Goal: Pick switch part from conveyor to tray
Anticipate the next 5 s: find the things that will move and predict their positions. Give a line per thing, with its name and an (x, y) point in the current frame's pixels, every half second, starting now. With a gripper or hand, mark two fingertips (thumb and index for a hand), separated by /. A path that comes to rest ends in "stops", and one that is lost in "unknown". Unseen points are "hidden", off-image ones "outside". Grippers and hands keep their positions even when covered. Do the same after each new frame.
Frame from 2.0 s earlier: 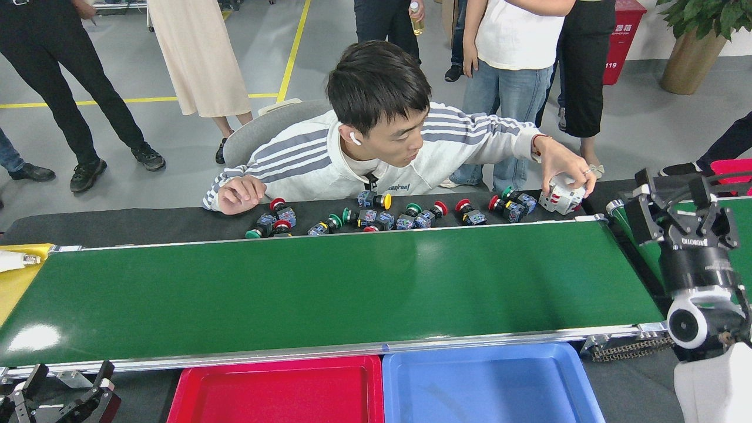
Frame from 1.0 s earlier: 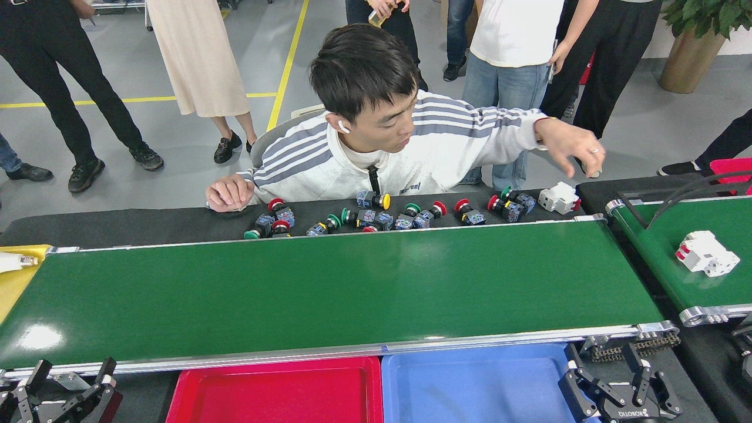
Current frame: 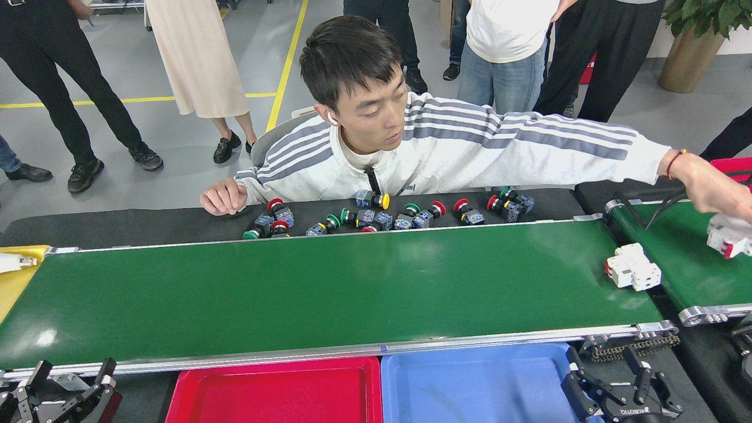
white circuit breaker: (632, 268) (611, 276) (592, 278) (566, 274) (530, 352) hidden (516, 418) (516, 418) (518, 419) hidden hidden
white circuit breaker: (731, 236) (721, 258) (696, 264) (663, 274) (634, 282) (613, 286) (588, 289) (565, 289) (540, 277) (506, 315) (477, 375)
red push-button switch: (470, 213) (471, 213) (479, 211) (496, 201) (646, 222) (716, 259) (679, 260) (608, 269) (591, 274) (569, 277) (544, 278)
red push-button switch: (505, 208) (506, 208) (511, 208) (514, 204) (658, 225) (735, 255) (702, 256) (644, 270) (622, 273) (598, 275) (573, 276)
green push-button switch: (519, 200) (520, 200) (520, 202) (520, 199) hidden hidden (747, 268) (720, 266) (665, 272) (626, 275) (598, 277)
green push-button switch: (408, 217) (409, 217) (413, 217) (415, 217) (414, 217) (414, 217) (416, 219) (416, 219) (439, 210) (613, 246) (733, 276)
red push-button switch: (431, 214) (432, 214) (435, 215) (438, 215) (437, 215) (437, 215) (438, 216) (433, 218) (452, 211) (619, 240) (741, 263)
yellow push-button switch: (374, 201) (375, 201) (379, 200) (382, 200) (380, 200) (381, 200) (384, 200) (384, 200) (390, 201) stops
green push-button switch: (358, 217) (360, 217) (364, 216) (367, 216) (365, 216) (366, 216) (369, 216) (369, 216) (374, 216) stops
green push-button switch: (324, 226) (326, 226) (330, 225) (333, 225) (331, 225) (331, 224) (334, 224) (334, 224) (340, 224) stops
red push-button switch: (378, 224) (380, 224) (384, 223) (387, 223) (385, 223) (386, 223) (389, 223) (389, 223) (394, 223) stops
green push-button switch: (260, 227) (262, 227) (265, 225) (268, 225) (266, 225) (267, 226) (270, 224) (271, 224) (277, 223) stops
red push-button switch: (281, 230) (283, 230) (287, 229) (289, 228) (288, 229) (288, 229) (291, 228) (292, 228) (297, 226) stops
red push-button switch: (281, 211) (283, 211) (287, 210) (290, 210) (288, 210) (289, 210) (293, 210) (293, 210) (299, 209) stops
hand on the left: (239, 202)/(244, 200) (244, 198)/(250, 197) (257, 192)/(261, 199) (261, 193)/(261, 205) (247, 201)/(244, 213) (241, 205)/(235, 217) (254, 194)/(254, 204) (262, 188)/(262, 200) (264, 193)/(261, 207) (262, 198)/(256, 213) (263, 196)/(258, 212)
hand on the right: (710, 211)/(747, 229) (588, 180)/(604, 195) (491, 205)/(512, 220) (491, 194)/(511, 214) (628, 219)/(656, 228) (679, 248)/(722, 247) (412, 193)/(422, 211) (416, 211)/(417, 227) (435, 199)/(439, 217) (605, 242)/(615, 246) (590, 234)/(602, 235)
robot's left gripper: (52, 362)/(111, 361) (48, 367)/(108, 364) (52, 366)/(111, 364) (52, 361)/(112, 359) (53, 361)/(112, 359) (53, 361)/(112, 359) (53, 361)/(112, 359) (57, 361)/(116, 359) (66, 353)/(123, 352) stops
robot's right gripper: (626, 352)/(572, 353) (654, 307)/(601, 305) (623, 290)/(574, 291) (562, 274)/(548, 275) (535, 328)/(510, 337) (563, 363)/(513, 370) (604, 324)/(552, 320) (607, 298)/(558, 297) (541, 285)/(536, 285) (524, 287)/(523, 287) (512, 366)/(470, 389)

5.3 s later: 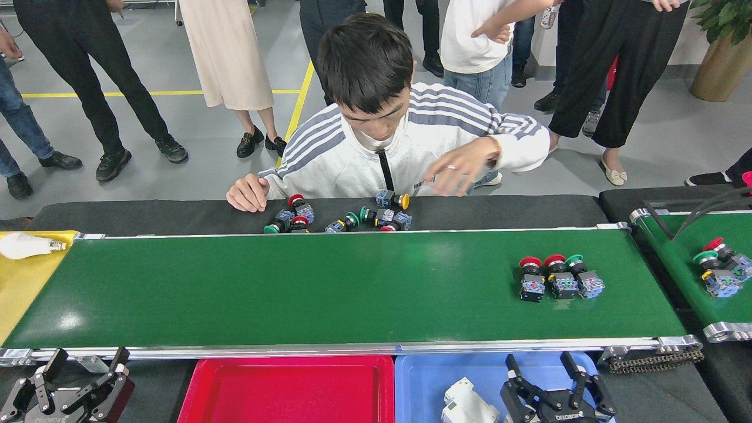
white circuit breaker: (469, 405) (471, 405) (474, 406) (477, 407) hidden hidden (477, 407) (483, 409) (486, 411) (486, 412) hidden
red push-button switch: (531, 278) (511, 278) (489, 279) (473, 279) (419, 311) (356, 382) (328, 422) (334, 422) (337, 422) (337, 422) hidden
red push-button switch: (560, 276) (540, 278) (517, 271) (491, 260) (464, 257) (439, 257) (416, 256) (399, 256) (382, 255) (360, 253) (333, 252)
green push-button switch: (585, 277) (564, 278) (543, 278) (521, 275) (492, 273) (465, 273) (442, 274) (424, 274) (406, 273) (383, 271) (355, 270)
green push-button switch: (717, 274) (664, 288) (622, 299) (599, 302) (570, 301) (542, 301) (517, 301) (499, 300) (462, 303) (372, 342) (290, 417)
red push-button switch: (732, 261) (692, 269) (651, 284) (618, 295) (589, 294) (561, 294) (536, 295) (520, 296) (483, 298) (395, 326) (325, 389)
yellow push-button switch: (394, 201) (390, 205) (543, 214) (742, 246) (730, 277) (670, 282) (623, 287) (606, 290) (587, 292) (563, 291) (531, 289)
green push-button switch: (377, 216) (379, 216) (542, 219) (747, 223) (743, 273) (709, 282) (673, 296) (649, 307) (630, 310) (604, 309) (573, 306)
green push-button switch: (343, 223) (345, 223) (350, 223) (355, 222) (354, 222) (357, 218) (360, 215) hidden hidden (729, 276) (689, 293)
red push-button switch: (397, 223) (399, 223) (405, 223) (410, 223) (409, 223) (386, 221) (369, 219) hidden hidden hidden (712, 271)
green push-button switch: (280, 222) (283, 221) (288, 220) (293, 220) (292, 220) (291, 220) (294, 219) (302, 218) (330, 216) (375, 216) (446, 206)
red push-button switch: (300, 226) (302, 225) (308, 224) (314, 223) (313, 223) (313, 223) (315, 223) (323, 222) (351, 221) (396, 219) (452, 203)
red push-button switch: (301, 208) (304, 207) (311, 206) (316, 206) (315, 206) (315, 206) (318, 205) (326, 204) (343, 205) (366, 210) (351, 217)
hand on the left: (267, 193)/(264, 208) (272, 189)/(270, 205) (276, 190)/(273, 205) (280, 192)/(274, 207) (282, 190)/(279, 206) (283, 189)/(281, 204) (284, 190)/(281, 206) (292, 191)/(288, 208) (327, 195)/(328, 205) (376, 206)/(387, 202) (347, 211)/(357, 209)
hand on the right: (424, 182)/(435, 194) (380, 195)/(389, 210) (522, 216)/(539, 223) (705, 233)/(742, 229) (486, 217)/(514, 226) (368, 209)/(378, 222) (504, 218)/(512, 227) (735, 233)/(751, 239) (623, 218)/(639, 230) (395, 185)/(402, 200) (435, 196)/(452, 214)
robot's left gripper: (66, 352)/(124, 351) (65, 352)/(123, 351) (76, 350)/(132, 351) (77, 345)/(133, 346) (77, 345)/(133, 346) (86, 338)/(142, 340) (109, 332)/(163, 338) (128, 327)/(179, 334) (132, 317)/(182, 323) (160, 302)/(210, 311) (250, 281)/(296, 292)
robot's right gripper: (560, 356)/(509, 360) (565, 311)/(514, 312) (520, 289)/(473, 293) (481, 279)/(481, 280) (429, 310)/(428, 311) (386, 339)/(347, 378) (572, 349)/(519, 349) (538, 306)/(490, 310) (495, 295)/(492, 295) (388, 321)/(355, 364) (498, 326)/(457, 349)

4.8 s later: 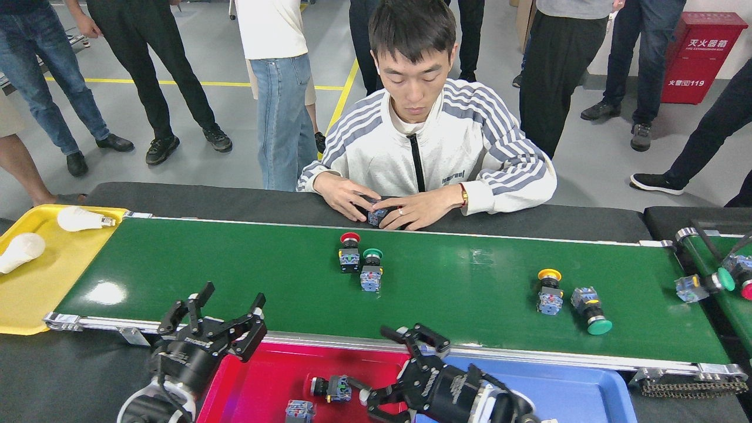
red push-button switch: (349, 251) (314, 253) (296, 251) (274, 249) (250, 246) (222, 243) (206, 236) (189, 234) (176, 230) (155, 229) (201, 220)
green push-button switch: (371, 270) (335, 270) (316, 268) (294, 266) (267, 263) (240, 264) (270, 315) (317, 385) stops
green push-button switch: (300, 416) (279, 418) stops
red push-button switch: (329, 388) (320, 390) (323, 389) (324, 387) (321, 386) (313, 388) (307, 392) (307, 398) (309, 405) stops
yellow push-button switch: (549, 291) (511, 287) (490, 286) (460, 280) (425, 289) (337, 345) hidden hidden hidden hidden hidden
green push-button switch: (591, 310) (552, 302) (530, 303) (483, 278) (445, 289) (359, 364) (358, 375) (368, 383) stops
green push-button switch: (705, 284) (670, 303) (653, 304) (624, 302) (592, 299) (556, 294) (535, 297) (514, 298) (495, 298) (448, 316) (403, 345)
red push-button switch: (740, 274) (680, 268) (665, 277) (638, 276) (607, 272) (572, 267) (553, 270) (534, 271) (516, 272) (491, 271) (464, 269)
green push-button switch: (383, 216) (517, 194) hidden hidden (722, 287) (666, 303) (640, 317) (619, 321) (599, 324) (570, 322) (540, 320)
red push-button switch: (396, 216) (515, 188) hidden (722, 276) (644, 290) (608, 285) (588, 288) (568, 290) (550, 292) (523, 290) (495, 288)
red push-button switch: (374, 216) (326, 219) (330, 219) (398, 210) (490, 215) (671, 242) (607, 257) (591, 259) (574, 260) (549, 259) (523, 258)
hand on the left: (370, 207)/(381, 200) (322, 215)/(331, 219) (324, 214)/(333, 221) (398, 192)/(392, 209) (358, 204)/(352, 217) (349, 215)/(344, 227) (369, 208)/(367, 221) (399, 192)/(402, 208) (411, 188)/(413, 203) (327, 197)/(311, 205) (250, 204)/(216, 206)
hand on the right: (371, 207)/(381, 226) (505, 184)/(531, 202) outside (459, 184)/(467, 199) (472, 218)/(486, 221) (658, 238)/(687, 237) (521, 180)/(541, 182) (415, 98)/(416, 95) (431, 96)/(430, 94) (433, 114)/(437, 114) (431, 123)/(434, 126)
robot's left gripper: (212, 286)/(259, 298) (271, 275)/(316, 283) (288, 275)/(333, 285) (265, 264)/(308, 267) (239, 260)/(283, 260) (226, 257)/(247, 255) (273, 288)/(285, 292) (276, 330)/(316, 362) (175, 332)/(224, 337) (174, 318)/(224, 321) (176, 313)/(225, 316)
robot's right gripper: (380, 332)/(349, 378) (609, 367)/(558, 367) (557, 316)/(509, 321) (492, 276)/(449, 286) (449, 273)/(449, 273) (360, 338)/(326, 382) (549, 344)/(502, 355) (599, 342)/(545, 342) (509, 294)/(468, 299) (473, 301)/(472, 301) (386, 355)/(352, 401)

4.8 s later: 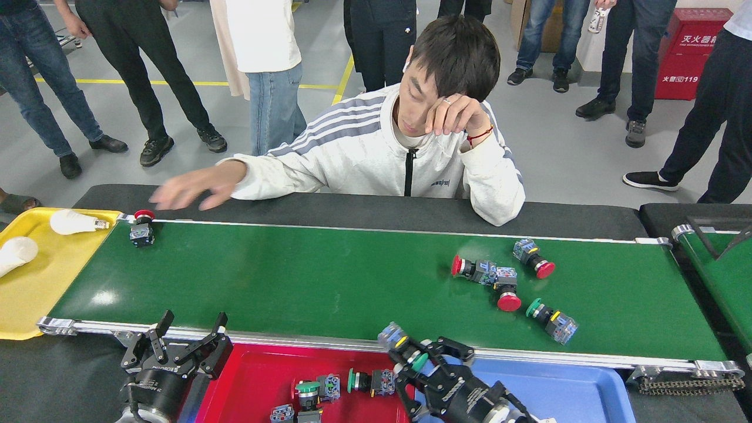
white circuit breaker: hidden hidden (539, 422) hidden hidden (536, 422) hidden (526, 421) (536, 422) (530, 421) (515, 418)
white circuit breaker: hidden hidden (485, 409) (485, 410) (484, 410) hidden hidden (475, 404) (483, 408) (478, 406) (462, 402)
red push-button switch: (142, 228) (299, 207) (394, 203) (408, 212) (407, 211) (397, 211) (385, 211) (391, 211) (404, 212) (397, 212) (374, 212)
green push-button switch: (320, 389) (317, 390) (317, 390) (317, 388) (316, 388) (310, 389) (301, 392) (303, 390) (310, 389) (305, 391) (289, 397)
green push-button switch: (282, 418) (279, 419) (278, 419) (278, 419) hidden hidden hidden (270, 421) hidden (263, 421) hidden
red push-button switch: (309, 405) (306, 407) (305, 408) (305, 407) (303, 407) (297, 409) (290, 412) (293, 412) (322, 403) (323, 402) (308, 405)
green push-button switch: (372, 382) (369, 383) (368, 383) (368, 381) (367, 381) (361, 382) (352, 383) (356, 383) (366, 383) (361, 385) (345, 388)
red push-button switch: (475, 270) (446, 268) (419, 266) (394, 265) (368, 263) (343, 263) (317, 265) (317, 311) (329, 368) (322, 385) (306, 389)
green push-button switch: (552, 321) (520, 318) (491, 316) (465, 310) (428, 323) (376, 380) (346, 422) (349, 422) (359, 422) (352, 422) hidden
red push-button switch: (506, 289) (477, 287) (449, 285) (423, 283) (397, 281) (374, 274) (349, 264) (332, 259) (319, 258) (286, 260) (240, 267)
red push-button switch: (533, 258) (505, 256) (479, 254) (454, 253) (428, 251) (395, 251) (362, 251) (347, 249) (335, 247) (303, 249) (257, 256)
hand on the left: (202, 208)/(160, 207) (329, 197)/(307, 205) (408, 199)/(400, 213) (421, 207)/(417, 224) (419, 207)/(414, 223) (409, 207)/(405, 223) (397, 207)/(392, 223) (403, 207)/(398, 223) (417, 208)/(411, 224) (409, 207)/(403, 224) (385, 208)/(380, 224)
hand on the right: (429, 127)/(432, 129) (435, 118)/(436, 121) (446, 121)/(444, 131) (436, 129)/(437, 145) (396, 125)/(397, 140) (374, 131)/(371, 151) (367, 139)/(365, 162) (376, 141)/(373, 164) (392, 141)/(389, 165) (382, 142)/(380, 165) (357, 143)/(354, 167)
robot's left gripper: (174, 314)/(224, 317) (178, 313)/(227, 316) (309, 288)/(353, 309) (342, 266)/(381, 285) (343, 259)/(383, 276) (330, 264)/(370, 277) (294, 259)/(332, 265) (321, 294)/(333, 300) (310, 358)/(343, 401) (182, 339)/(233, 345) (189, 296)/(239, 292)
robot's right gripper: (414, 339)/(376, 377) (485, 340)/(441, 364) (609, 356)/(555, 360) (471, 295)/(443, 303) (442, 298)/(441, 298) (381, 358)/(345, 404) (603, 337)/(552, 343) (667, 350)/(608, 343) (669, 359)/(610, 354) (657, 338)/(599, 338) (612, 326)/(558, 332)

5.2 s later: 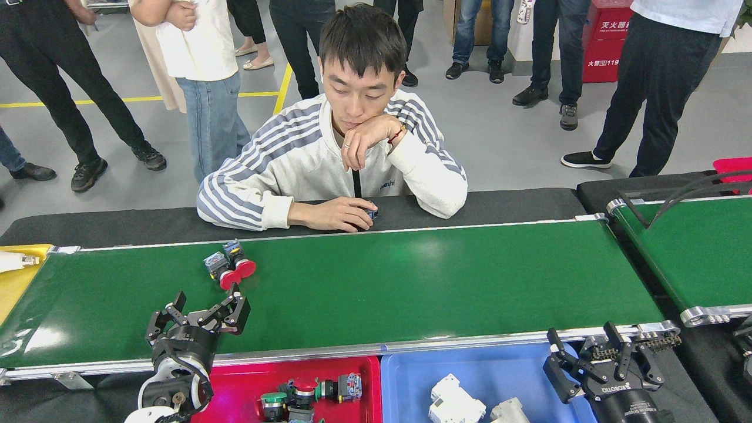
white circuit breaker: (510, 416) (500, 414) (490, 410) (478, 407) (482, 408) (484, 409) (494, 411) (509, 416) stops
white circuit breaker: (456, 401) (445, 399) (433, 397) (420, 395) (424, 395) (427, 396) (439, 398) (457, 401) stops
red push-button switch: (364, 213) (349, 214) (331, 216) (313, 218) (315, 219) (316, 219) (332, 217) (358, 214) stops
green push-button switch: (282, 399) (270, 403) (256, 408) (244, 413) (247, 412) (250, 411) (262, 407) (282, 400) stops
red push-button switch: (302, 405) (290, 409) (278, 412) (266, 415) (269, 414) (272, 414) (283, 411) (303, 406) stops
green push-button switch: (338, 389) (327, 391) (315, 394) (303, 397) (305, 396) (309, 395) (321, 393) (339, 389) stops
red push-button switch: (300, 391) (288, 395) (276, 399) (264, 404) (267, 403) (269, 402) (281, 398) (300, 392) stops
red push-button switch: (222, 270) (179, 281) (131, 293) (87, 303) (80, 296) (88, 295) (145, 332) (240, 398) stops
red push-button switch: (240, 258) (197, 268) (150, 281) (109, 292) (102, 277) (104, 275) (117, 270) (127, 256) (99, 258) (74, 261) (52, 265)
hand on the left: (376, 208)/(371, 224) (360, 209)/(356, 225) (341, 211)/(338, 227) (324, 214)/(321, 229) (328, 213)/(324, 228) (197, 230)/(175, 217) (147, 257)/(72, 256) (154, 241)/(130, 245) (144, 226)/(131, 230) (200, 227)/(191, 229) (190, 244)/(175, 247)
hand on the right: (347, 143)/(344, 168) (327, 143)/(325, 167) (305, 146)/(304, 169) (284, 149)/(283, 171) (286, 148)/(286, 172) (294, 146)/(293, 170) (313, 144)/(312, 169) (344, 141)/(343, 165) (343, 140)/(341, 165) (339, 136)/(333, 159) (336, 140)/(323, 159)
robot's left gripper: (185, 293)/(234, 286) (172, 300)/(220, 289) (126, 303)/(176, 288) (80, 310)/(121, 294) (77, 305)/(109, 292) (86, 304)/(107, 295) (119, 324)/(147, 321) (211, 381)/(252, 409) (60, 400)/(120, 390) (50, 395)/(113, 388) (58, 393)/(119, 390)
robot's right gripper: (606, 326)/(553, 332) (607, 317)/(554, 323) (603, 313)/(551, 321) (581, 303)/(531, 315) (582, 301)/(532, 314) (582, 301)/(532, 314) (581, 303)/(531, 316) (608, 305)/(556, 312) (610, 305)/(557, 312) (613, 302)/(560, 310) (608, 296)/(556, 305)

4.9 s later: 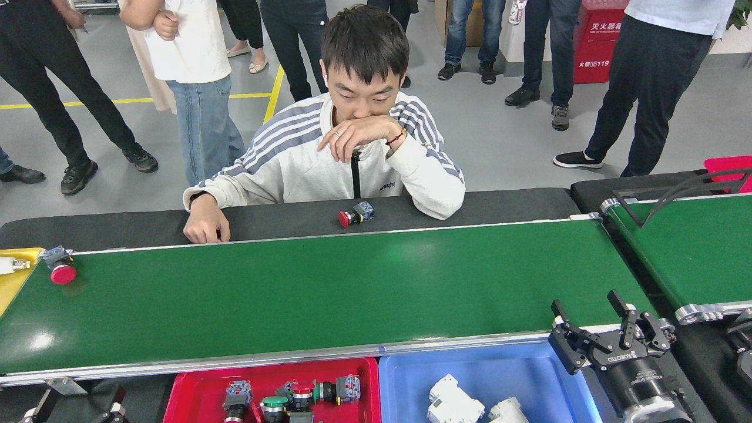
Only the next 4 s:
red push-button switch: (59, 264) (37, 266) (159, 248) (331, 222) (329, 220) stops
hand on the left: (226, 239)/(215, 242) (106, 255)/(81, 259) (169, 242)/(149, 248) (337, 216)/(331, 227) (338, 208)/(335, 222) (338, 199)/(339, 218) (340, 198)/(341, 217) (286, 276)/(279, 300) (293, 385)/(268, 422)
hand on the right: (334, 129)/(318, 149) (341, 166)/(334, 181) (338, 185)/(335, 197) (334, 193)/(329, 203) (341, 190)/(337, 204) (341, 192)/(337, 211) (340, 202)/(339, 219) (327, 189)/(322, 197) (329, 196)/(323, 202)
robot's left gripper: (58, 392)/(119, 389) (55, 396)/(117, 391) (48, 397)/(110, 392) (44, 397)/(106, 392) (28, 400)/(93, 393) (24, 401)/(90, 393) (11, 402)/(78, 394) stops

